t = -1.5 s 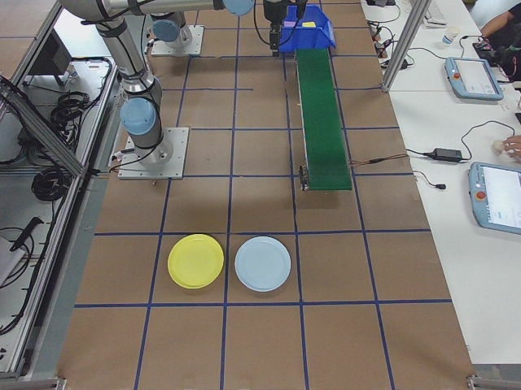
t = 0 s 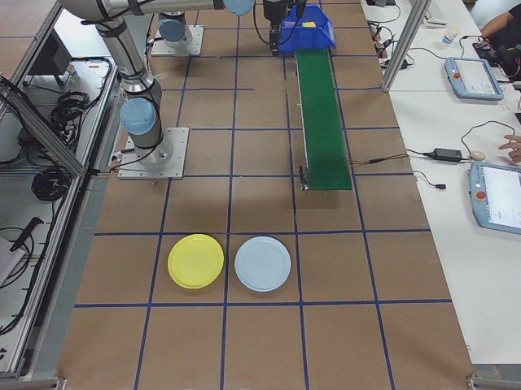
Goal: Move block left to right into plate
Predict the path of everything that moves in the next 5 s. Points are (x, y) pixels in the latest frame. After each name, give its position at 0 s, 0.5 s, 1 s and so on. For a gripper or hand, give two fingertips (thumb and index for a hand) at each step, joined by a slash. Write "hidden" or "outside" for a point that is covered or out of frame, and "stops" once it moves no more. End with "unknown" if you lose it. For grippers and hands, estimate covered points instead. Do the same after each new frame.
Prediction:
purple block: hidden hidden hidden hidden hidden hidden (305, 36) (310, 48) (311, 54) (312, 58) (313, 62)
small round beige object: (478, 155) (482, 150) (487, 144) (491, 138) (493, 139) (495, 140) (497, 143) (506, 153) (506, 156) (504, 158) (502, 159)
human hand: (505, 136)/(498, 148) (505, 135)/(497, 147) (505, 133)/(496, 145) (506, 132)/(494, 144) (504, 131)/(494, 141) (502, 130)/(494, 138) (502, 132)/(494, 136) (512, 146)/(500, 145) outside outside outside
robot's left gripper: (290, 9)/(290, 18) (289, 16)/(290, 26) (293, 31)/(293, 35) (292, 32)/(292, 33) (293, 15)/(293, 16) (297, 19)/(297, 21) (310, 39)/(310, 42) (315, 47)/(315, 56) (314, 48)/(315, 60) (313, 34)/(314, 47) (312, 16)/(315, 28)

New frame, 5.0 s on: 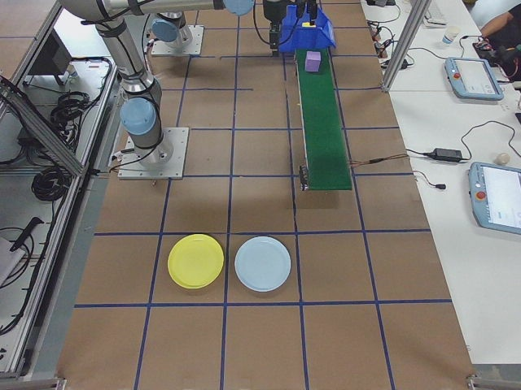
purple block: (313, 62) (313, 66) (314, 71) (314, 75) (315, 80) (316, 84) (317, 90) hidden hidden hidden hidden
yellow block: (309, 28) (309, 28) (309, 28) (309, 27) (310, 26) (311, 25) (311, 38) (311, 47) (310, 51) (310, 55) (311, 59)
robot's left gripper: (312, 16)/(315, 28) (314, 18)/(318, 28) (313, 33)/(315, 38) (314, 32)/(315, 35) (312, 20)/(313, 23) (315, 22)/(316, 25) (312, 40)/(313, 44) (316, 51)/(317, 55) (313, 50)/(314, 60) (314, 45)/(316, 56) (311, 27)/(313, 38)
robot's right gripper: (279, 39)/(276, 56) (278, 40)/(276, 56) (278, 40)/(276, 56) (278, 40)/(276, 56) (278, 40)/(276, 57) (281, 46)/(278, 63) (280, 69)/(276, 84) (280, 90)/(277, 103) (292, 113)/(293, 129) (302, 141)/(305, 162) (321, 139)/(321, 162)

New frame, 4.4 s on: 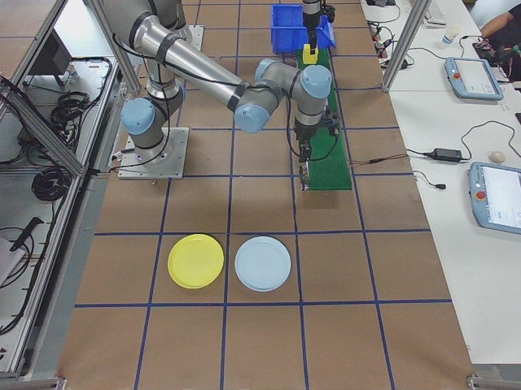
purple block: hidden hidden hidden (321, 124) (322, 130) (323, 136) (324, 142) (325, 147) (328, 155) (333, 164) (309, 202)
yellow block: (310, 54) (311, 58) (311, 63) (313, 68) (314, 72) (314, 76) (315, 81) (316, 87) hidden hidden hidden
robot's left gripper: (313, 47)/(315, 58) (313, 31)/(314, 42) outside/(292, 11) outside outside outside stops
robot's right gripper: (300, 140)/(303, 161) (319, 139)/(319, 162) (324, 139)/(324, 162) (337, 133)/(337, 157) (338, 125)/(339, 148) (335, 125)/(337, 148) (330, 130)/(331, 152) (329, 132)/(329, 153) (329, 142)/(330, 152) (335, 153)/(336, 161) (323, 198)/(325, 207)

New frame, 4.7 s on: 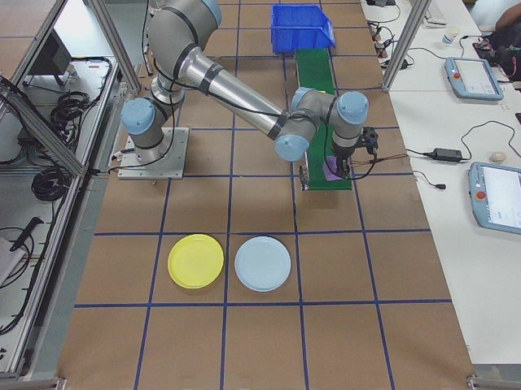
purple block: (335, 168) (291, 225) (262, 264) (263, 266) stops
yellow block: hidden hidden (319, 112) (319, 118) (320, 124) (321, 131) (322, 137) (323, 144) (324, 150) (324, 156) (325, 162)
robot's right gripper: (338, 166)/(339, 174) (302, 226)/(304, 236) (259, 256)/(260, 273) (258, 256)/(259, 274) (264, 248)/(265, 277) (274, 244)/(276, 273) (311, 189)/(315, 215) (334, 134)/(334, 157) (339, 129)/(337, 152) (335, 144)/(333, 166) (331, 150)/(329, 170)

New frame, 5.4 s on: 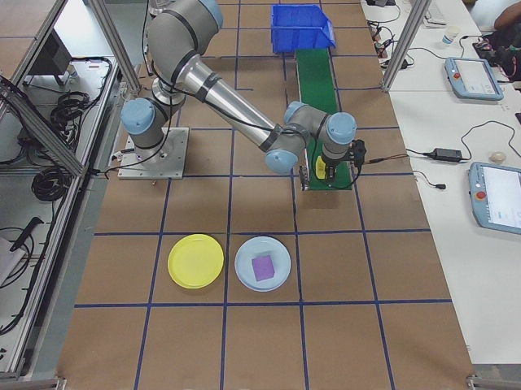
yellow block: (325, 167) (284, 208) (245, 240) (209, 254) (197, 258) stops
robot's right gripper: (329, 165)/(329, 175) (310, 206)/(311, 216) (235, 239)/(237, 253) (201, 247)/(202, 276) (199, 249)/(200, 277) (226, 212)/(228, 240) (261, 134)/(259, 157) (277, 75)/(271, 93) (280, 56)/(275, 74) (282, 55)/(278, 72) (280, 48)/(279, 65)

